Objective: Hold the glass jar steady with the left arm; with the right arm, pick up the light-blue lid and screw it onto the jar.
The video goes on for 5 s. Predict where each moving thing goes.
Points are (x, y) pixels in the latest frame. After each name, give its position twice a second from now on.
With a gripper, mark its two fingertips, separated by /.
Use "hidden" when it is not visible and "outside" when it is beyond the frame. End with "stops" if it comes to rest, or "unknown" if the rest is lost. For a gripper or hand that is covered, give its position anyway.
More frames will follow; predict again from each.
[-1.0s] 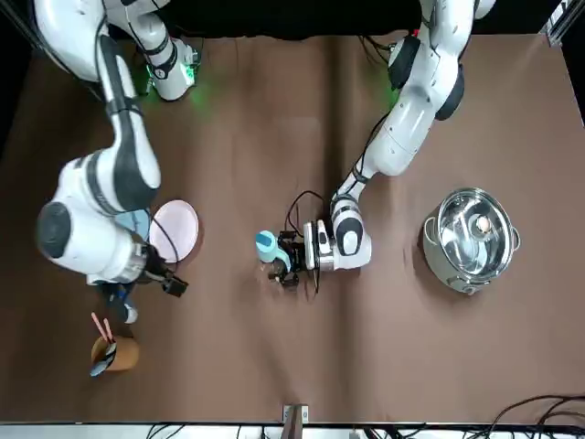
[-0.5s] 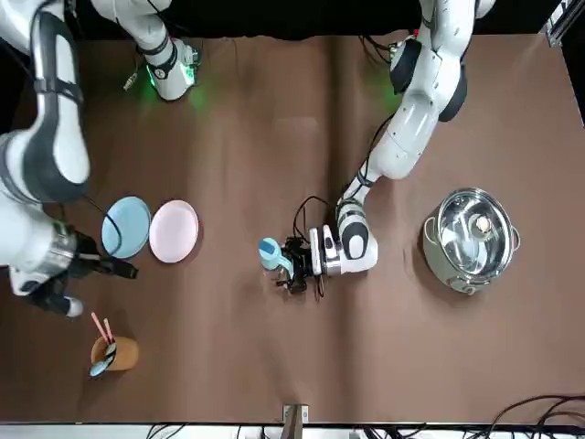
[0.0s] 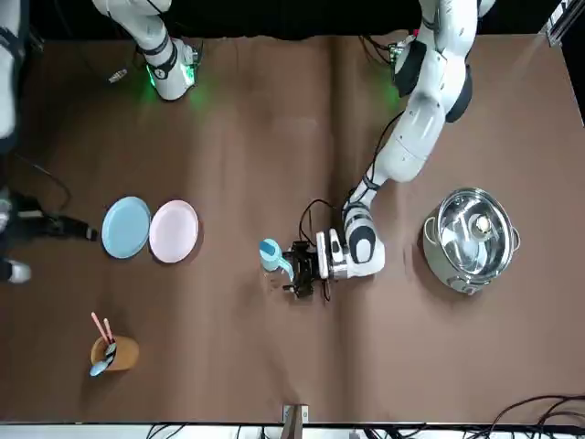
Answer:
left gripper: (95, 238)/(96, 232) (52, 195)/(54, 189) (65, 184)/(67, 178) (62, 183)/(64, 177) (60, 182)/(61, 176) (56, 182)/(58, 176) (49, 183)/(51, 177) (43, 183)/(45, 178) stops
right gripper: (281, 256)/(283, 288) (297, 266)/(301, 299) (307, 270)/(312, 305) (315, 274)/(320, 309) (322, 277)/(329, 314) (328, 279)/(338, 316) (334, 282)/(346, 310) (340, 284)/(347, 296) (347, 278)/(348, 284) (370, 257)/(371, 264) (402, 244)/(401, 252)

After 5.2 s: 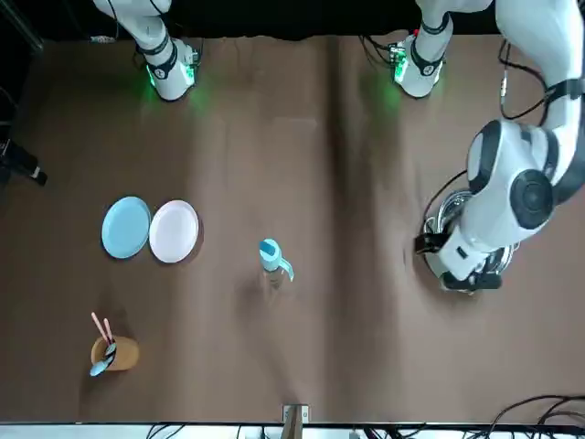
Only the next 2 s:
right gripper: (417, 241)/(416, 249) (443, 221)/(442, 227) (447, 219)/(446, 225) (458, 223)/(457, 230) (461, 219)/(460, 227)

